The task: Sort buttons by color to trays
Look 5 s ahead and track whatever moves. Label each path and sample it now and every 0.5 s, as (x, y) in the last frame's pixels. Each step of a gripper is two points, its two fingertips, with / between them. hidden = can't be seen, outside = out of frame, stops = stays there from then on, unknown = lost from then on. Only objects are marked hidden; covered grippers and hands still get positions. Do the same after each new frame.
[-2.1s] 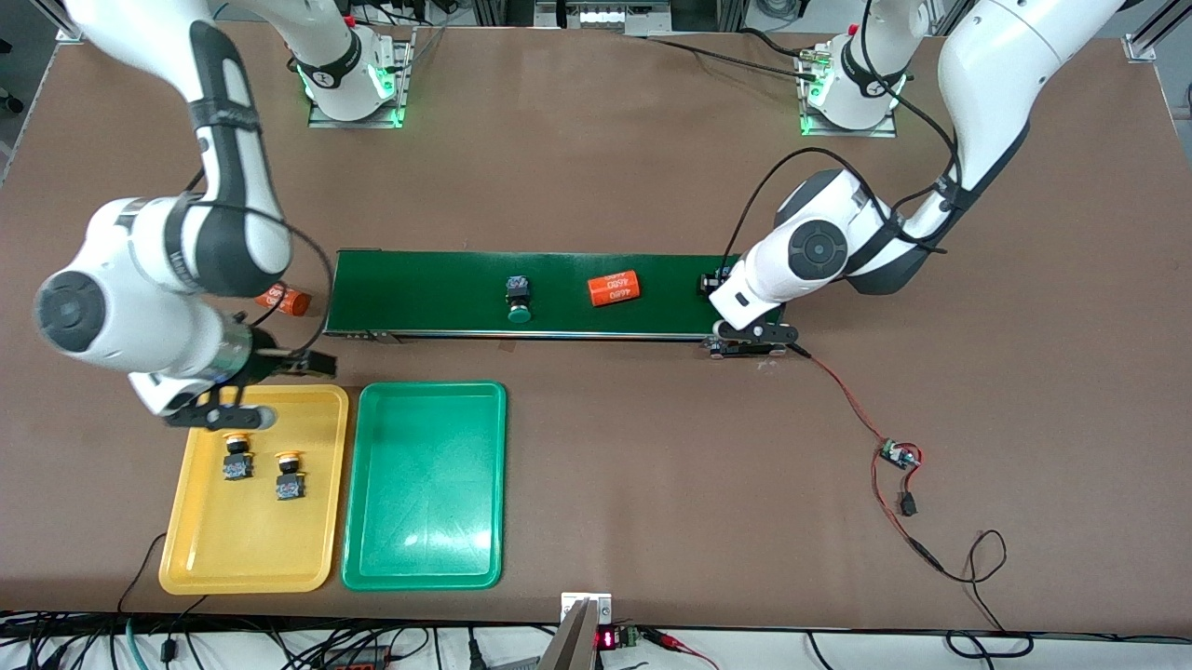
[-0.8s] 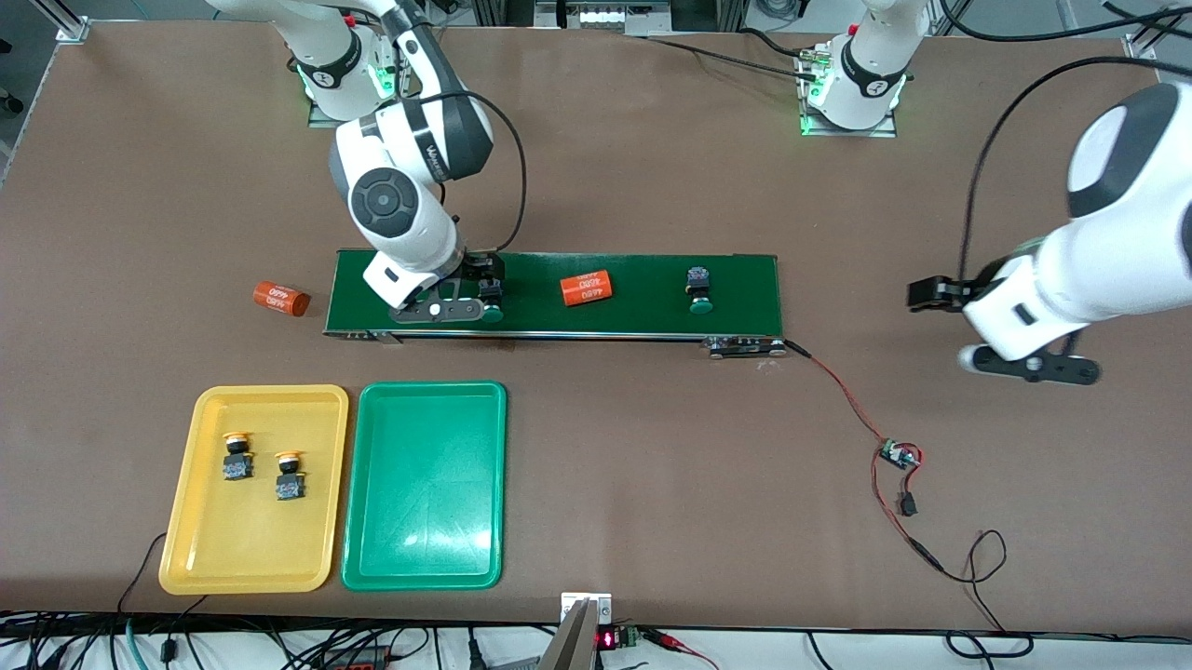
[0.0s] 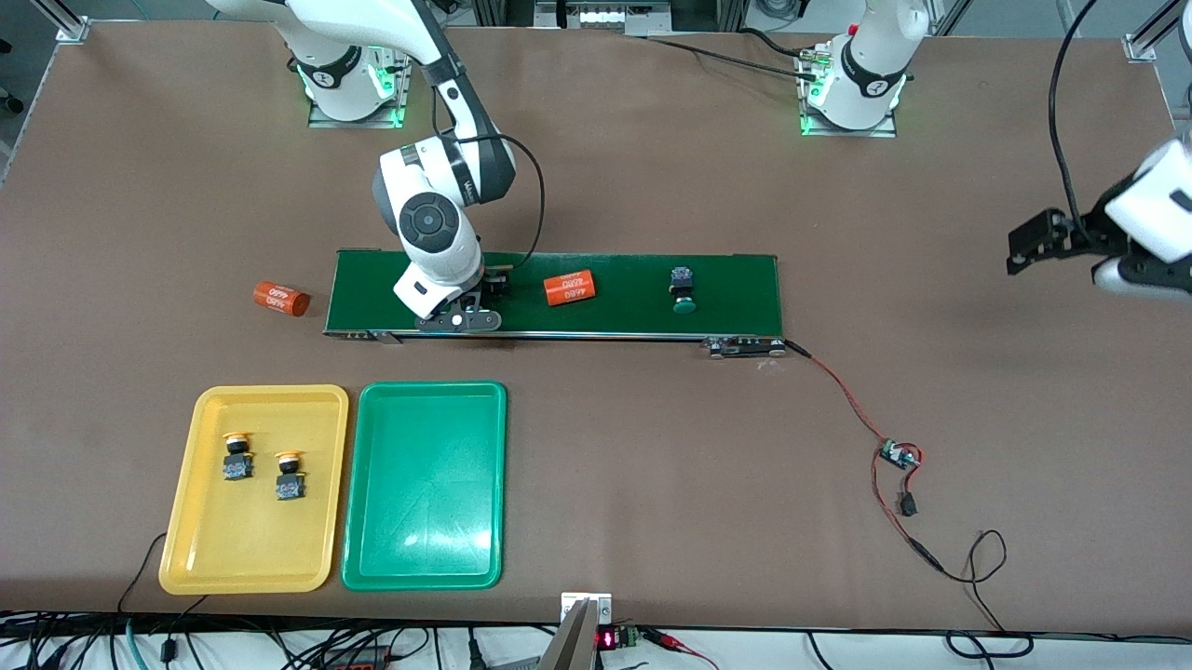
green push button: (475, 298) (464, 298) (423, 362) (382, 428) (386, 453) (399, 454) stops
green push button: (682, 289) (671, 289) (660, 289) (649, 289) (639, 289) (628, 289) (617, 289) (608, 289) (597, 289) (587, 289) (576, 289)
orange cylinder: (568, 287) (559, 292) (547, 290) (536, 289) (525, 288) (514, 287) (505, 287) hidden (482, 287) (474, 287) (464, 287)
robot's left gripper: (1011, 268)/(1088, 276) (1011, 240)/(1087, 248) stops
robot's right gripper: (447, 298)/(492, 296) (457, 302)/(479, 301) (413, 356)/(436, 358) (380, 421)/(403, 424) (381, 452)/(403, 456) (377, 450)/(427, 460) (440, 370)/(494, 380) (504, 301)/(556, 313) (530, 279)/(581, 293) (534, 278)/(585, 288) (536, 279)/(587, 283)

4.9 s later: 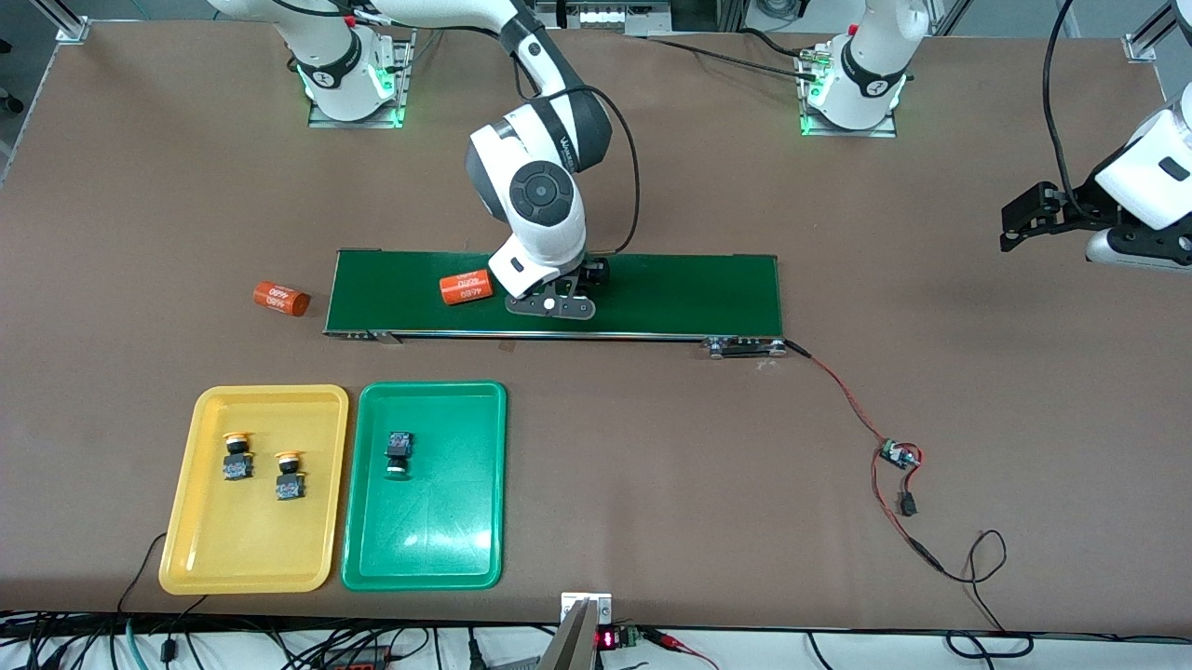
green push button: (577, 289) (568, 289) (563, 290) (558, 302) (472, 367) (440, 424) (440, 449) (447, 454) stops
orange cylinder: (466, 287) (455, 287) (446, 287) (435, 288) (427, 289) hidden (406, 287) hidden hidden (374, 287) (365, 287)
robot's right gripper: (535, 279)/(587, 284) (538, 280)/(588, 284) (545, 290)/(575, 293) (547, 301)/(568, 304) (460, 376)/(483, 380) (421, 438)/(444, 442) (415, 458)/(437, 461) (412, 444)/(457, 451) (312, 394)/(374, 407) (185, 372)/(257, 379) (98, 354)/(166, 359)

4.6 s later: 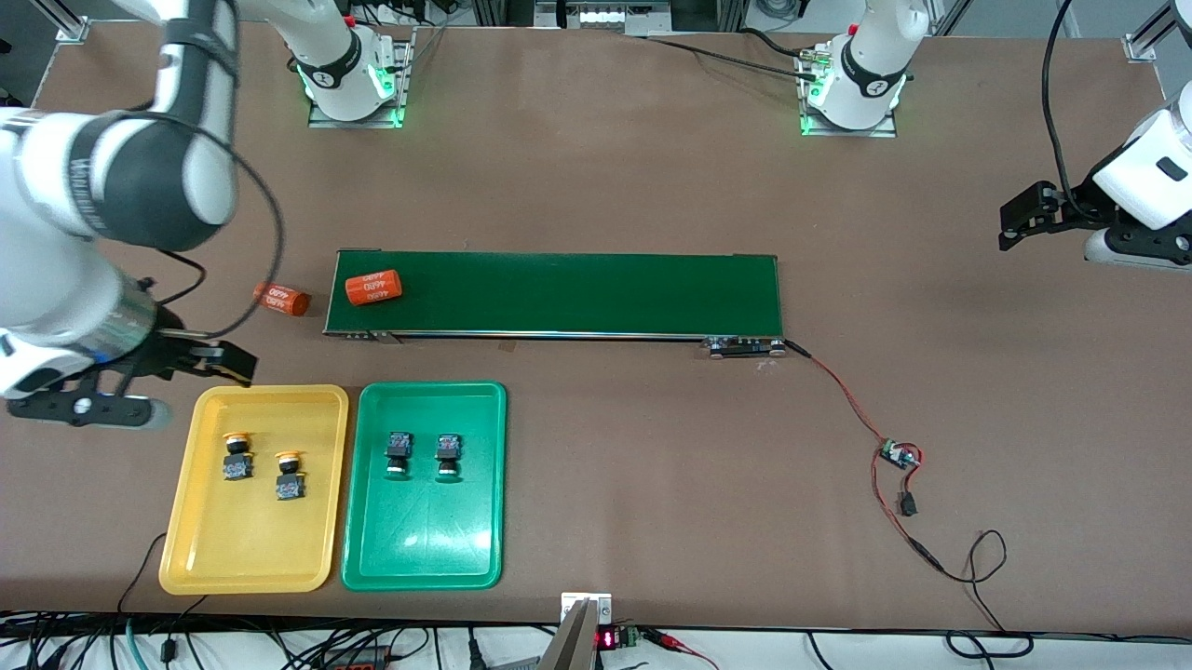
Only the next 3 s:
orange cylinder: (372, 287) (364, 287) (354, 287) (344, 287) (335, 287) (320, 288) (292, 337)
robot's right gripper: (175, 372)/(247, 379) (83, 344)/(151, 348) (42, 261)/(116, 266) (62, 264)/(137, 268) (57, 248)/(132, 252) (57, 240)/(131, 243) (58, 239)/(133, 242)

